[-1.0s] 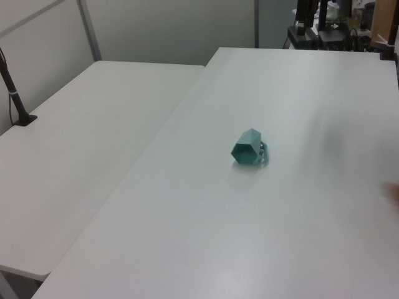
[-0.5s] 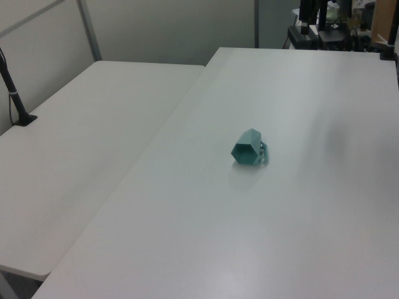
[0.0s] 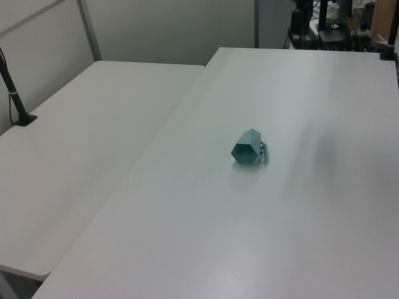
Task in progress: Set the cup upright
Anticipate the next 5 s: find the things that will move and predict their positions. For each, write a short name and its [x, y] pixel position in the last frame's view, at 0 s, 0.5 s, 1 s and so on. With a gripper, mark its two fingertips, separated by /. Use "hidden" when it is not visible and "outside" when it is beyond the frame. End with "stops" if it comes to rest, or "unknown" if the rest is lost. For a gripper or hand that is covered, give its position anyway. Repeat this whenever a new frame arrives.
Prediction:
teal hexagonal cup: [249, 148] [249, 148] [249, 148] [249, 148] [249, 148] [249, 148] [249, 148] [250, 130] [263, 104] [270, 116] [273, 121]
gripper: [304, 35]/[296, 46] [274, 66]/[266, 85] [252, 106]/[249, 134] [243, 124]/[242, 154] [243, 127]/[242, 156] [249, 131]/[247, 150] [250, 137]/[250, 141] [251, 120]/[250, 123] [268, 92]/[267, 94] [277, 108]/[275, 109] [280, 114]/[278, 116]

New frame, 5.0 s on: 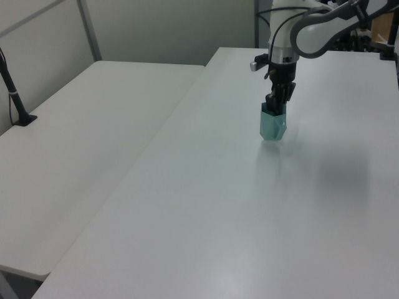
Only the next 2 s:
gripper: [280, 115]/[279, 116] [284, 116]/[280, 119] [289, 109]/[274, 119] [282, 95]/[266, 104] [285, 63]/[272, 70]

